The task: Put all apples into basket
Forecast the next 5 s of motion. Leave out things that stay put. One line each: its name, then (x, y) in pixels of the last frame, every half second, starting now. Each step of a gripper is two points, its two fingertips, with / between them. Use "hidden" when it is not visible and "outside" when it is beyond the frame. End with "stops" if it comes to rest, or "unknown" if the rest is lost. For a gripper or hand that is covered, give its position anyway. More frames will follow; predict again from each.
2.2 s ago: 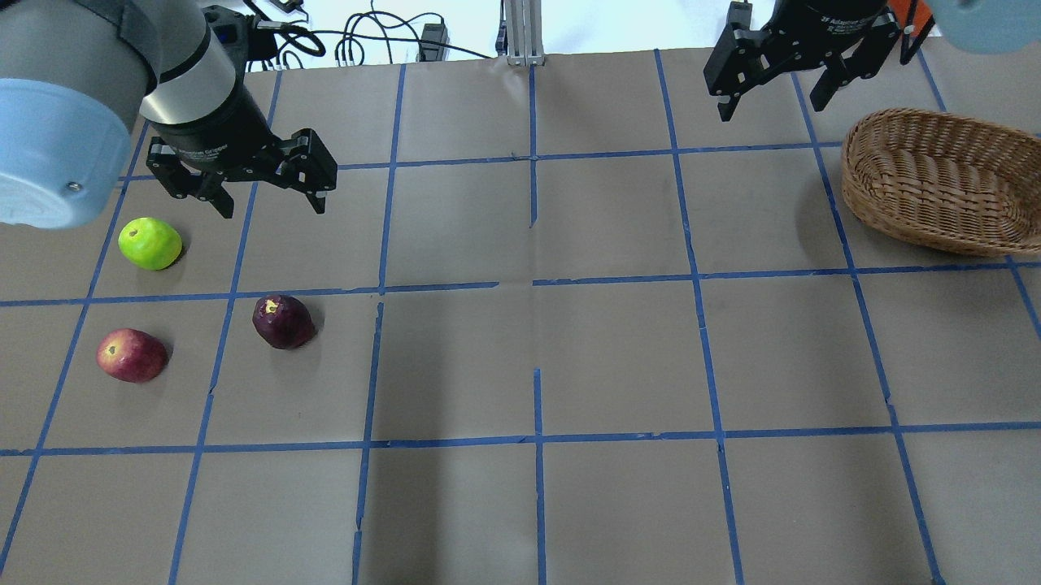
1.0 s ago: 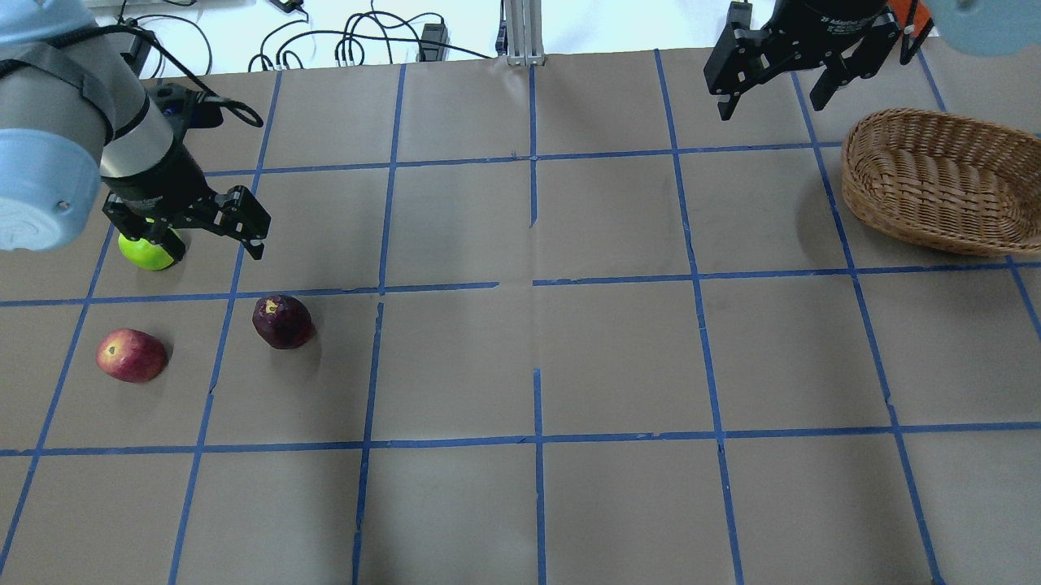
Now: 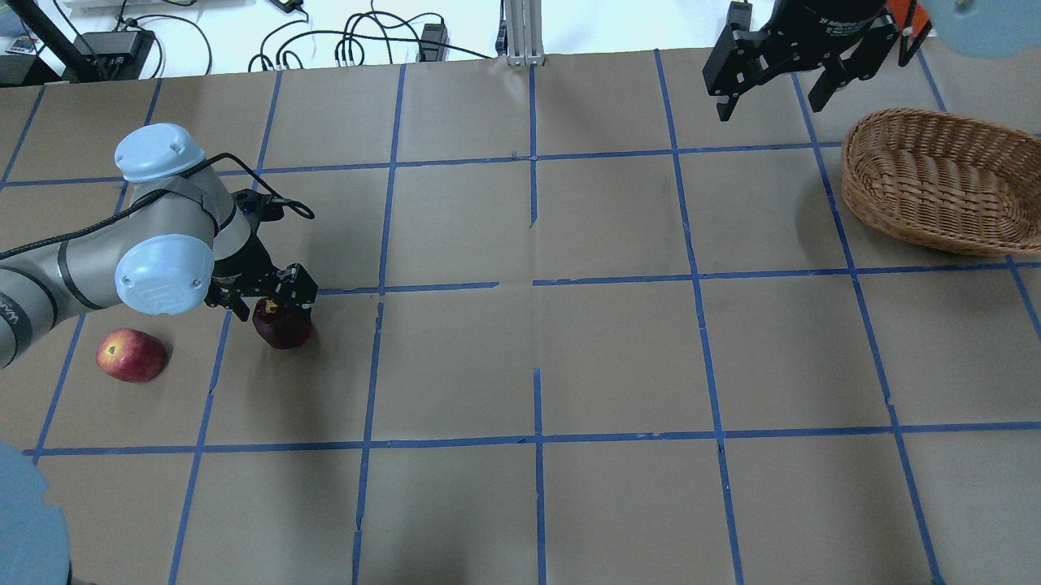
dark purple apple: (283, 322) (277, 318) (328, 296) (419, 281) (514, 280) (543, 276) (536, 278) stops
robot's left gripper: (249, 315)/(306, 313) (255, 321)/(301, 320) (288, 295)/(337, 289) (424, 276)/(470, 259) (500, 283)/(545, 270) (504, 275)/(560, 257) (451, 241)/(512, 220) (288, 239)/(360, 229) (124, 260)/(200, 258) (77, 297)/(145, 297) (83, 333)/(146, 334)
robot's right gripper: (725, 114)/(809, 106) (725, 115)/(809, 107) (725, 115)/(809, 107) (725, 116)/(809, 108) (725, 116)/(809, 108) (725, 117)/(809, 109) (711, 129)/(793, 121) (618, 185)/(693, 176) (521, 238)/(584, 231) (503, 264)/(561, 258) (514, 288)/(569, 282)

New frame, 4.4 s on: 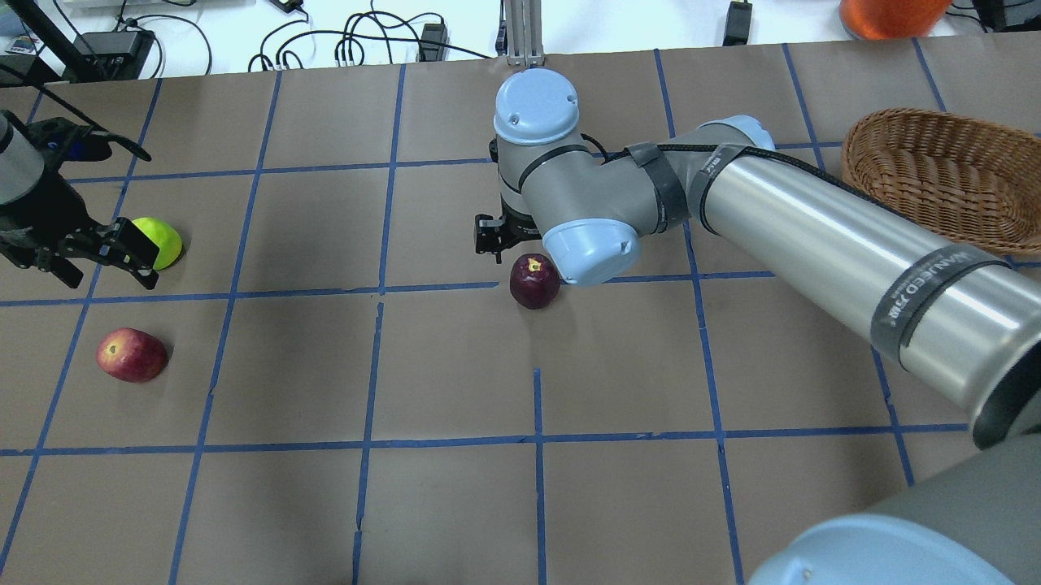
dark purple apple: (534, 281) (535, 281) (584, 242) (716, 155) (830, 155) (944, 156) (990, 157) stops
red apple: (132, 354) (132, 354) (132, 354) (134, 351) (145, 335) (155, 320) (217, 289) (361, 266) (478, 263) (511, 268) (542, 273)
robot's left gripper: (78, 289)/(148, 289) (83, 332)/(147, 332) (89, 332)/(147, 338) (107, 341)/(160, 349) (111, 351)/(161, 358) (119, 344)/(165, 344) (196, 293)/(246, 283) (360, 269)/(406, 249) (484, 283)/(525, 261) (505, 287)/(554, 258) (422, 272)/(482, 244)
robot's right gripper: (503, 261)/(561, 255) (513, 287)/(568, 281) (547, 235)/(595, 232) (787, 133)/(841, 126) (964, 149)/(1014, 133) (995, 160)/outside (983, 117)/outside (892, 89)/(962, 69) (839, 99)/(909, 83) (832, 105)/(901, 90) (781, 124)/(847, 112)

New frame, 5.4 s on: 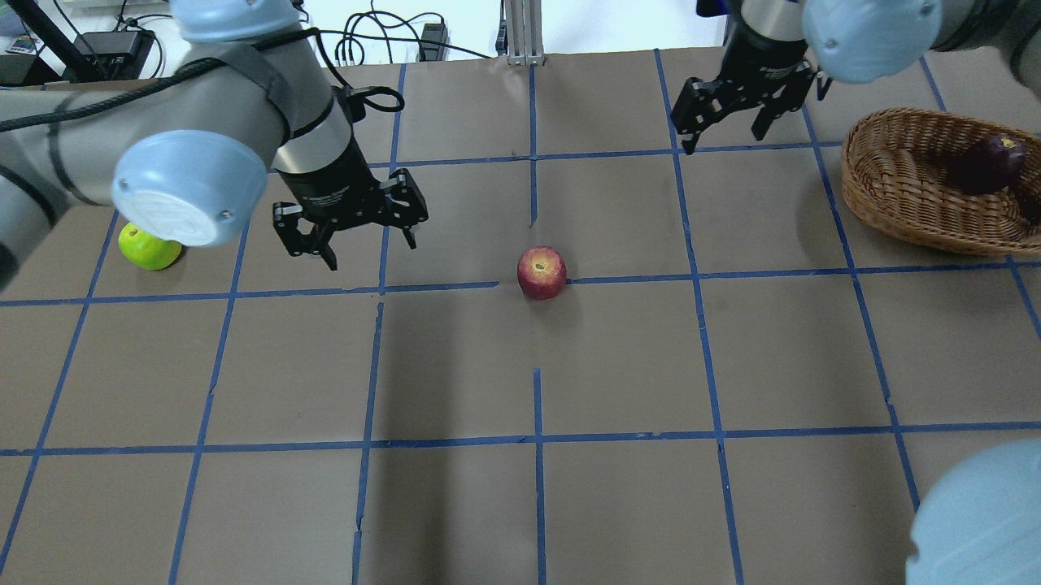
red apple: (542, 273) (542, 273) (542, 273) (542, 273) (554, 245) (803, 166) (966, 168) (997, 197) (1013, 205) stops
green apple: (150, 244) (150, 244) (150, 244) (150, 244) (150, 244) (143, 246) (212, 235) (387, 249) (487, 276) (521, 289) (529, 292)
robot's left gripper: (306, 262)/(379, 245) (145, 239)/(218, 229) (98, 222)/(161, 223) (107, 219)/(163, 224) (127, 235)/(179, 240) (126, 247)/(174, 250) (172, 232)/(223, 225) (353, 249)/(406, 232) (483, 290)/(532, 271) (501, 291)/(555, 268) (419, 240)/(488, 223)
robot's right gripper: (644, 165)/(708, 154) (531, 240)/(591, 234) (513, 274)/(570, 269) (517, 277)/(569, 272) (567, 221)/(616, 220) (789, 153)/(842, 148) (955, 177)/(1003, 167) (989, 190)/outside (956, 157)/(1017, 138) (898, 148)/(959, 130) (810, 156)/(872, 145)

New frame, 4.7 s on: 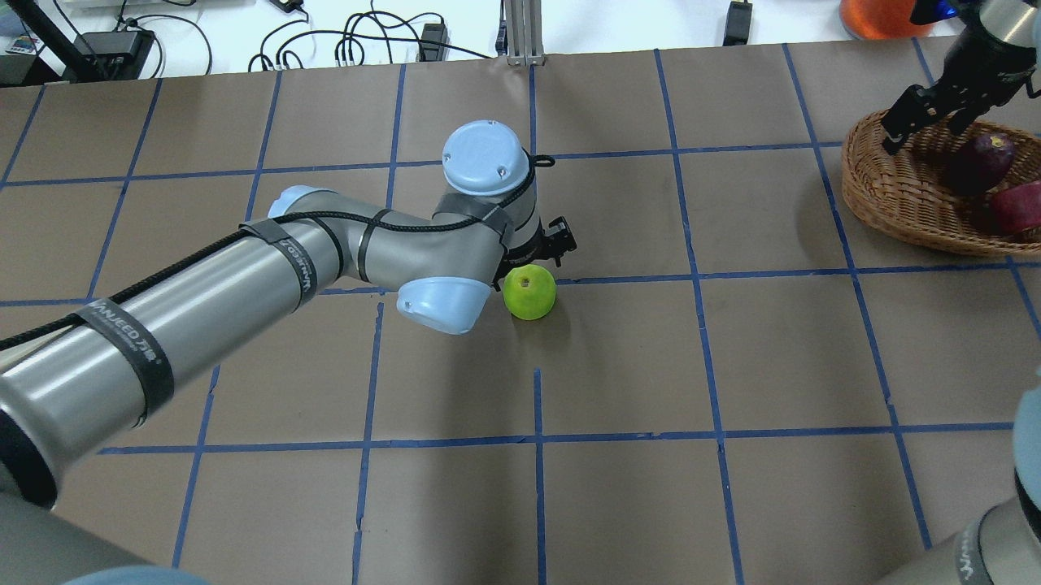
green apple: (529, 292) (529, 292) (529, 292) (529, 292) (536, 283) (555, 261) (722, 184) (891, 141) (923, 169) (926, 155) (929, 145)
robot's left gripper: (487, 273)/(543, 252) (357, 230)/(437, 217) (257, 220)/(342, 214) (247, 220)/(331, 215) (237, 230)/(323, 223) stops
robot's right gripper: (875, 149)/(936, 134) (739, 172)/(802, 163) (554, 221)/(617, 220) (500, 262)/(559, 263) (502, 292)/(559, 293) (512, 268)/(561, 268) (692, 175)/(746, 170) (890, 138)/(941, 126) (920, 149)/(971, 137) (918, 132)/(978, 117) (752, 146)/(825, 132)

